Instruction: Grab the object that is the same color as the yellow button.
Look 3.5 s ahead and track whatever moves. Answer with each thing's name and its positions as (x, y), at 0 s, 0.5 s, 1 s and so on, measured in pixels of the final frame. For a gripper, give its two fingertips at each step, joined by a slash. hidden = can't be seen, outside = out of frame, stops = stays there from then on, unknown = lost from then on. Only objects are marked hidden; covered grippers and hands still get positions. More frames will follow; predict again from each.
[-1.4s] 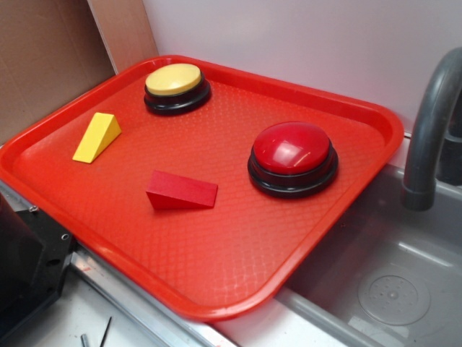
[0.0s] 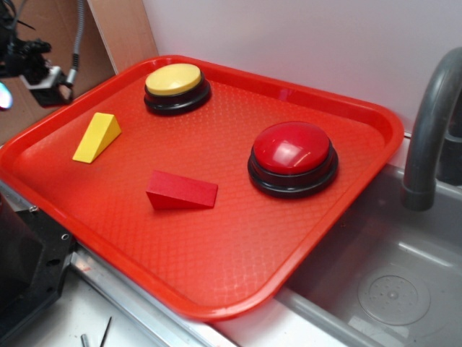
yellow wedge block: (97, 137) (97, 137) (97, 137) (97, 137) (98, 136) (97, 137) (61, 120) (36, 71)
robot's right gripper: (10, 106)/(61, 102) (27, 108)/(72, 105) (69, 120)/(111, 127) (82, 136)/(117, 149) (91, 133)/(125, 146) (95, 136)/(123, 144) (73, 133)/(99, 139) (48, 68)/(76, 70)

